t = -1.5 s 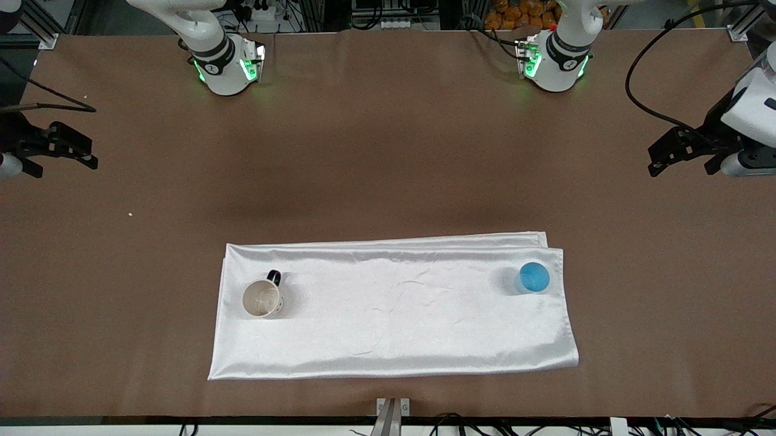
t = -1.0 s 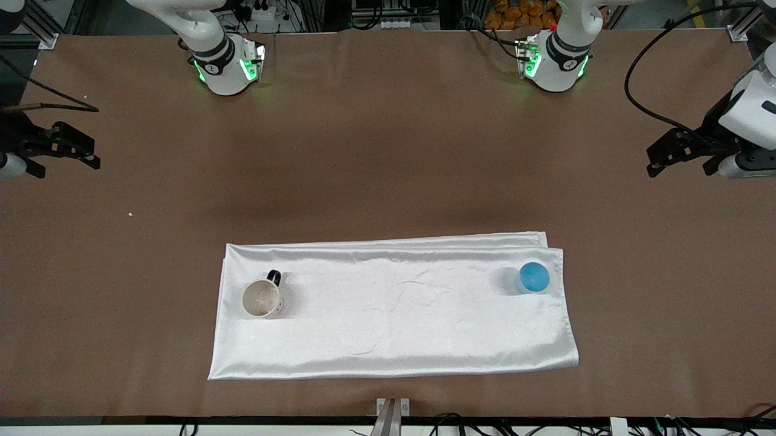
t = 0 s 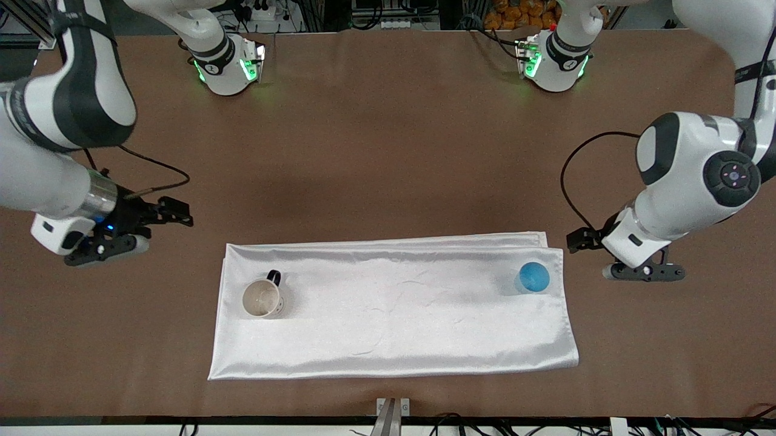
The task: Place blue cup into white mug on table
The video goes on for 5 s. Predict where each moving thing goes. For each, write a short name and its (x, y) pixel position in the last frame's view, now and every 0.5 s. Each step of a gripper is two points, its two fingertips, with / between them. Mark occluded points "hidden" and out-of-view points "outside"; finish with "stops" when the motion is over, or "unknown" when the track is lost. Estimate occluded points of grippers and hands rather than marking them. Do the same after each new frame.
white mug with black handle: (263, 297) (263, 297) (263, 297) (264, 297) (266, 298) (267, 298) (266, 301) (267, 303) (272, 298) (282, 272) (297, 235)
robot's left gripper: (572, 250)/(612, 251) (543, 277)/(578, 279) (538, 279)/(572, 281) (538, 279)/(560, 280) (545, 279)/(546, 279) (547, 281)/(548, 281) (548, 281)/(549, 281) (548, 281)/(549, 281) (550, 284)/(551, 284) (554, 286)/(555, 286) (569, 277)/(570, 277)
robot's right gripper: (151, 233)/(190, 222) (212, 268)/(246, 258) (229, 284)/(262, 275) (246, 289)/(278, 283) (248, 289)/(280, 283) (251, 285)/(282, 280) (252, 288)/(282, 283) (266, 288)/(274, 287) (270, 287)/(272, 286) (289, 251)/(292, 250) (289, 215)/(292, 214)

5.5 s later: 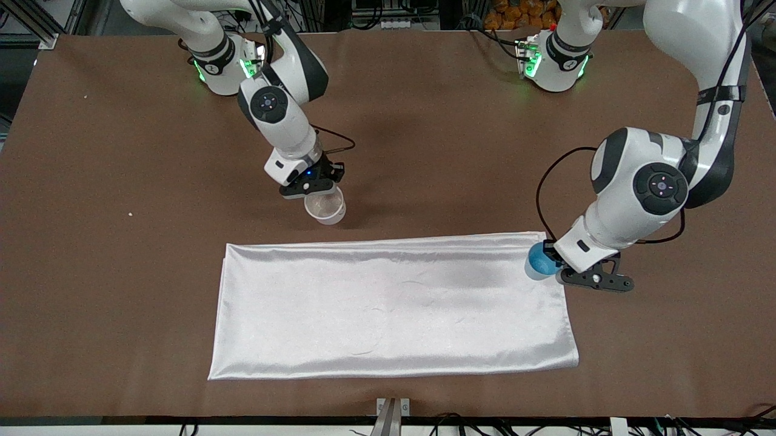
white mug with black handle: (325, 205) (354, 183) (360, 193) stops
blue cup: (542, 260) (511, 241) (486, 234) (484, 234) (468, 227) (435, 215) (397, 202) (358, 188) (360, 196) stops
robot's left gripper: (558, 264)/(560, 264) (525, 244)/(526, 244) (500, 234)/(501, 234) (500, 235)/(501, 235) (484, 230)/(485, 230) (453, 214)/(454, 214) (404, 189)/(405, 189) (373, 184)/(374, 184) (366, 187)/(375, 187) (360, 199)/(395, 198) (459, 224)/(502, 222)
robot's right gripper: (327, 186)/(330, 186) (358, 166)/(361, 166) (364, 177)/(367, 177) (359, 180)/(375, 182) (348, 163)/(380, 169) (292, 198)/(328, 202) (221, 235)/(258, 233) (159, 254)/(196, 247) (136, 234)/(176, 226) (91, 212)/(136, 204) (66, 184)/(113, 177)

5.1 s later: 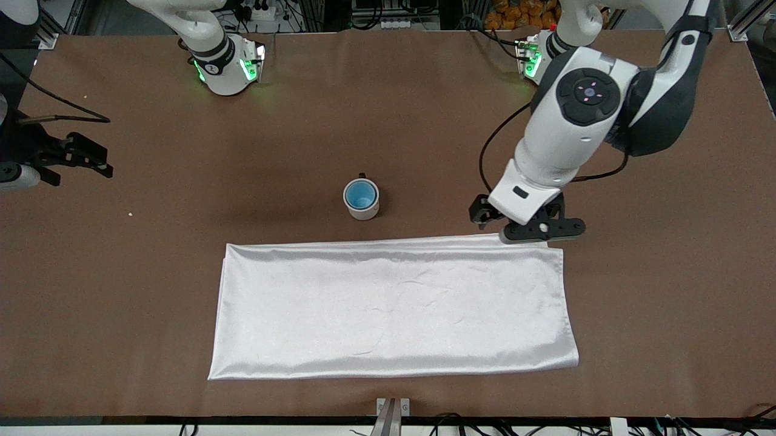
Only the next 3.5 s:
robot's left gripper: (481, 226)/(524, 223) (560, 230)/(607, 225) (602, 222)/(651, 216) (635, 214)/(686, 209) (642, 206)/(694, 202) (643, 201)/(694, 197) (644, 188)/(695, 185) (642, 183)/(692, 179)

